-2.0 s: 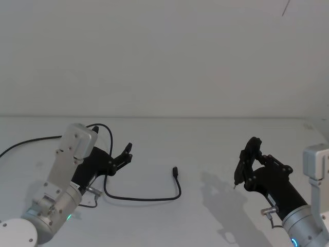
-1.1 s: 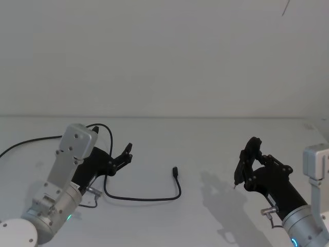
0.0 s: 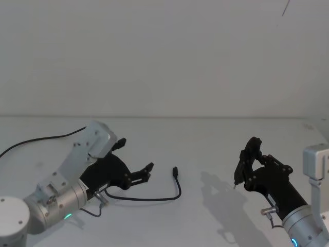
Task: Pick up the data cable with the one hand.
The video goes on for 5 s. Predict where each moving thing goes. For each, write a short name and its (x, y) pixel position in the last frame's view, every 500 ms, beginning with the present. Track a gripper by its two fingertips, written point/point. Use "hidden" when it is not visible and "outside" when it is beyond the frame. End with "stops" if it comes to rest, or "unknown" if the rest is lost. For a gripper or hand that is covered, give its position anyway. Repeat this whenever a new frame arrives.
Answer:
robot's left gripper: (126, 138)/(152, 163) (144, 150)/(164, 178) (147, 157)/(163, 187) (158, 162)/(173, 192) (161, 165)/(175, 195) (164, 167)/(179, 197) (167, 164)/(182, 194) (167, 172)/(182, 201) (167, 180)/(181, 205) (170, 188)/(177, 201) (172, 194)/(173, 196)

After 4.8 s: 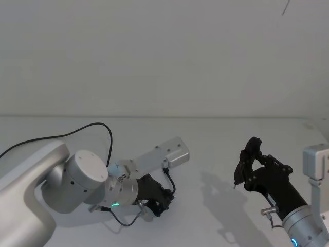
black data cable: (109, 155) (112, 157) (115, 159) (120, 163) (127, 165) (130, 166) (131, 167) (131, 169) stops
black voltage tester pen: (247, 161) (257, 151) (267, 141) (270, 130) (262, 126) (267, 125) (279, 128) (276, 138) (270, 141) (266, 141) (261, 140)
robot's left gripper: (171, 192)/(174, 197) (174, 193)/(175, 195) (181, 194)/(182, 196) (188, 199)/(188, 202) (193, 209)/(193, 212) (195, 214)/(194, 217) stops
robot's right gripper: (244, 153)/(254, 151) (247, 150)/(257, 148) (265, 133)/(276, 130) (268, 122)/(278, 119) (260, 120)/(269, 117) (262, 119)/(271, 116) (278, 120)/(288, 116) (274, 130)/(283, 125) (267, 134)/(276, 128) (264, 132)/(272, 126) (258, 132)/(267, 126)

